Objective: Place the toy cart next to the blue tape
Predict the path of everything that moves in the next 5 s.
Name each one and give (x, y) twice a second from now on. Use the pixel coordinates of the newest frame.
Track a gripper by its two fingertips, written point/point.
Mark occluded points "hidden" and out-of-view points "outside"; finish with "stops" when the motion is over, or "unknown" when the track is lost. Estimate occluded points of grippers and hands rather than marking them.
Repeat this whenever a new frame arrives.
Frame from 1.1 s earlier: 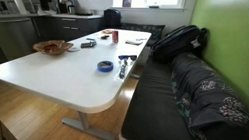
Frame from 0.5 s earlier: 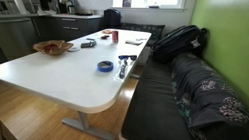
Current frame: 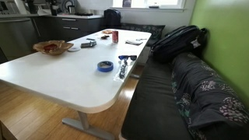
red toy cart: (50, 48) (50, 48) (50, 48) (50, 48) (50, 48) (50, 48) (50, 48) (51, 47) (53, 36) (74, 32) (79, 34)
gripper: (54, 16)/(34, 14) (47, 17)/(28, 18) (51, 20)/(35, 20) (57, 31)/(46, 28) (59, 37)/(49, 33) (58, 46)/(47, 42) (57, 49)/(52, 47) (55, 49)/(55, 48) (58, 38)/(57, 38) (77, 34)/(76, 34) (81, 35)/(81, 35)

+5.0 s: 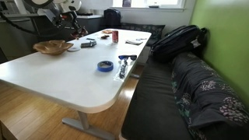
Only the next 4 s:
red toy cart: (79, 34) (100, 43) (97, 44) (100, 44) (102, 48) (104, 51) (106, 54) (106, 54) (107, 55)
gripper: (81, 35)/(81, 35) (104, 45)/(104, 45) (97, 44)/(97, 44) (101, 45)/(101, 45) (107, 52)/(107, 51) (106, 54)/(106, 54) (106, 55)/(106, 55) (106, 56)/(107, 56) (107, 57)/(107, 57)

